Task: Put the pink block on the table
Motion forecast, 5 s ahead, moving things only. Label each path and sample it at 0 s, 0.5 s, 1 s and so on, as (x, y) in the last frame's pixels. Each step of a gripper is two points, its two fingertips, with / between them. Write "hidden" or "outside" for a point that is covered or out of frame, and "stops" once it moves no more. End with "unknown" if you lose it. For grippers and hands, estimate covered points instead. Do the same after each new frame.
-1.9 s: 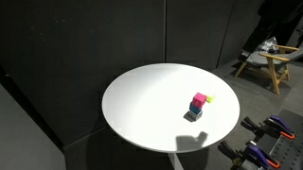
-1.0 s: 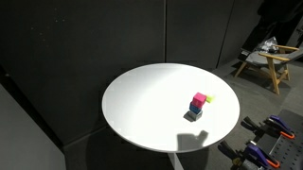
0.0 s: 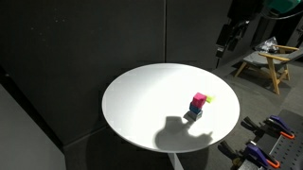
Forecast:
gripper: (231, 51)/(220, 58) (220, 55)/(209, 61) (214, 59)/(203, 65) (210, 65)/(199, 71) (210, 72)/(199, 79) (208, 78)/(198, 85) (209, 81)/(199, 88) (209, 81)/(199, 88) (207, 84)/(197, 91) (206, 88)/(196, 96) (207, 90)/(198, 97)

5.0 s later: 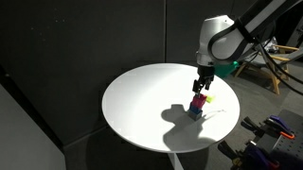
pink block: (199, 100) (199, 100) (199, 100) (199, 100) (199, 101) (199, 101) (200, 100) (202, 97) (206, 94) (210, 91) (212, 91)
gripper: (207, 90)/(198, 97) (208, 91)/(199, 98) (207, 92)/(198, 99) (206, 94)/(197, 101) (206, 97)/(198, 103) (204, 99)/(199, 103) (205, 98)/(201, 103) (207, 95)/(202, 100) (211, 93)/(205, 97) (215, 90)/(210, 94) (217, 91)/(211, 94)

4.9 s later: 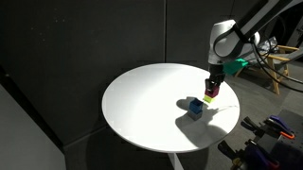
pink block: (212, 91) (210, 93) (208, 94) (207, 94) (206, 94) (206, 94) (205, 95) (205, 96) (205, 97) (205, 97) (205, 100)
gripper: (217, 90)/(211, 94) (215, 92)/(210, 95) (213, 93)/(207, 96) (212, 93)/(207, 96) (211, 93)/(206, 96) (210, 93)/(205, 97) (210, 95)/(205, 98) (210, 95)/(205, 99) (210, 95)/(205, 99) (210, 95)/(205, 99) (212, 93)/(203, 99)

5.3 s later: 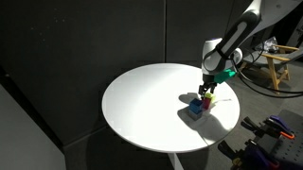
gripper: (212, 93)/(203, 99) (212, 94)/(203, 100) (211, 91)/(202, 97) (209, 89)/(200, 95) (212, 88)/(203, 94) (218, 87)/(207, 93) (222, 84)/(210, 89) (226, 81)/(213, 87) (229, 79)/(216, 84) (231, 76)/(218, 81) (235, 75)/(221, 81)

